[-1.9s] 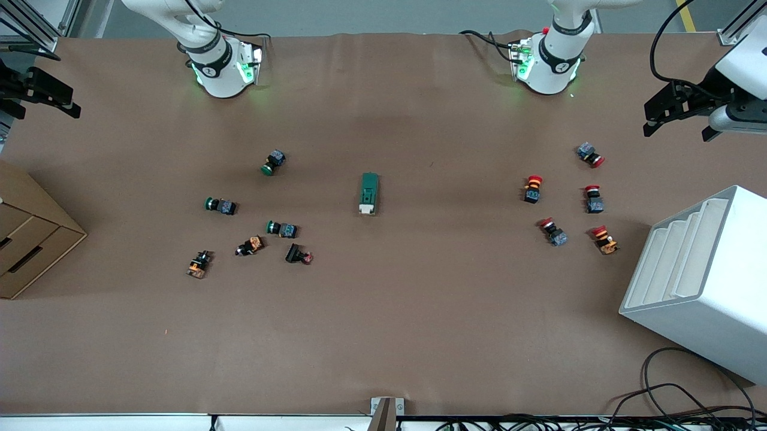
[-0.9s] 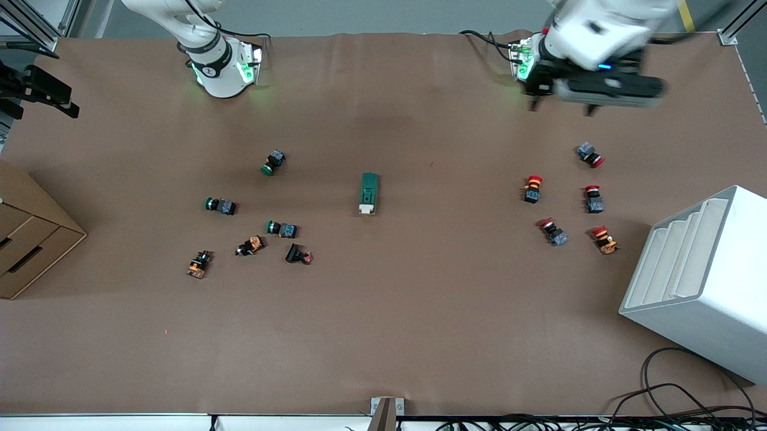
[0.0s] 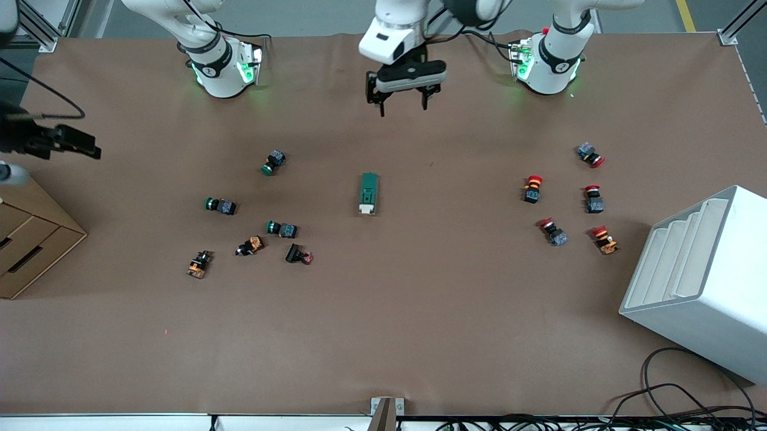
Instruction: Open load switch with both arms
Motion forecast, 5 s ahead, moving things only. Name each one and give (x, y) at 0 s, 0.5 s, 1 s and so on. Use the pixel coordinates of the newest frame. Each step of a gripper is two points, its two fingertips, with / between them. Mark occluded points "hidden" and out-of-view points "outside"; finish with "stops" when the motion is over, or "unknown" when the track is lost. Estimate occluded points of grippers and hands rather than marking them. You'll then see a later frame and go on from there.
robot's left gripper: (382, 115)/(421, 108) (357, 143)/(391, 135) (354, 166)/(385, 162) (357, 175)/(385, 172) (357, 185)/(385, 184) stops
robot's right gripper: (52, 155)/(99, 154) (80, 189)/(122, 191) (148, 194)/(184, 210) (233, 198)/(260, 223) (301, 199)/(317, 229) (339, 193)/(349, 223) (350, 192)/(359, 222) (361, 183)/(369, 212) (360, 169)/(369, 199) (357, 157)/(367, 187) (356, 153)/(367, 183)

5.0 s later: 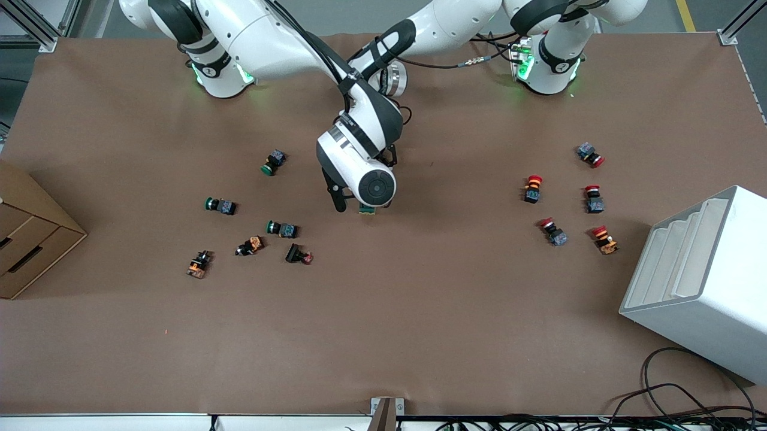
robot's left gripper: (359, 183)/(388, 182) (359, 183)/(388, 182) (359, 183)/(388, 182) (359, 183)/(388, 182) (357, 183)/(386, 182) (353, 181)/(382, 178) (335, 178)/(367, 171) (334, 180)/(370, 172) (355, 185)/(397, 178) (436, 189)/(485, 188) (516, 192)/(570, 192)
robot's right gripper: (356, 153)/(367, 182) (356, 151)/(366, 181) (356, 149)/(367, 178) (356, 149)/(367, 177) (342, 164)/(358, 192) (276, 201)/(307, 221) (183, 217)/(221, 228) (83, 215)/(126, 216) (50, 205)/(96, 206) (52, 200)/(98, 200) (45, 178)/(94, 177)

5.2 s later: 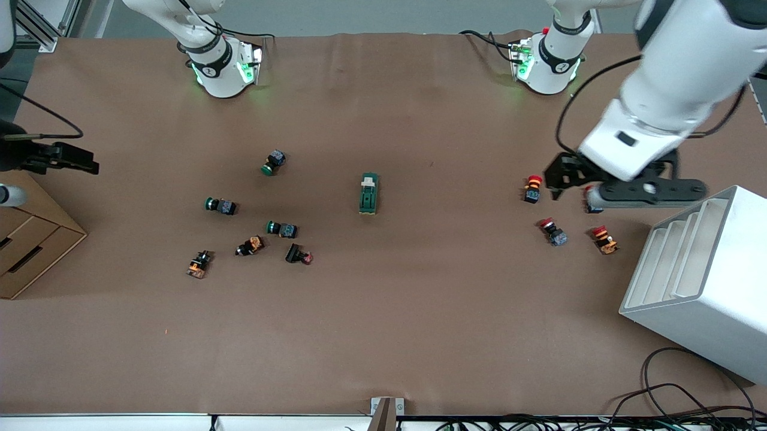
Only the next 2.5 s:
robot's left gripper: (557, 195)/(613, 194) (599, 198)/(657, 193) (625, 186)/(682, 183) (661, 155)/(718, 154) (648, 129)/(704, 129) (637, 124)/(693, 126)
robot's right gripper: (47, 171)/(96, 170) (55, 164)/(104, 165) (38, 134)/(88, 136) (42, 118)/(91, 120) (43, 116)/(93, 118) (45, 110)/(93, 111)

